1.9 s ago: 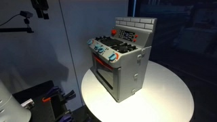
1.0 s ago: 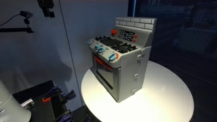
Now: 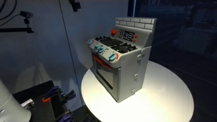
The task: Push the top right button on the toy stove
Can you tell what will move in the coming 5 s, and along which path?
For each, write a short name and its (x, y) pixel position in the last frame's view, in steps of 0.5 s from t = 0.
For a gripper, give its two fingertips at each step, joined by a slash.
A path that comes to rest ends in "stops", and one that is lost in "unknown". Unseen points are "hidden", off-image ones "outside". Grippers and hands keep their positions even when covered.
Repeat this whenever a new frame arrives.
gripper: (78, 9)/(76, 12) (90, 10)/(89, 13) (101, 14)/(100, 16) (107, 15)/(105, 16) (107, 16)/(105, 17) (110, 23)/(109, 23) (120, 29)/(118, 27) (128, 36)/(126, 32) (133, 38)/(129, 34) (134, 39)/(131, 35) (134, 41)/(131, 37)

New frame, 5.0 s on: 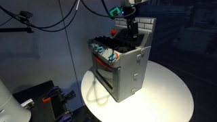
gripper: (134, 41)/(131, 37) (135, 42)/(132, 37) (135, 43)/(132, 38) (135, 43)/(132, 38) (137, 43)/(134, 37) (139, 43)/(136, 37) (140, 43)/(136, 37) (140, 43)/(136, 37) (138, 44)/(135, 38) stops

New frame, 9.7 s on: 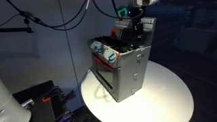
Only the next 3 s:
gripper: (138, 41)/(135, 36) (138, 41)/(135, 36) (136, 43)/(133, 37) (128, 43)/(126, 38) (114, 39)/(113, 36) (105, 29)/(101, 29) (96, 23)/(92, 24)

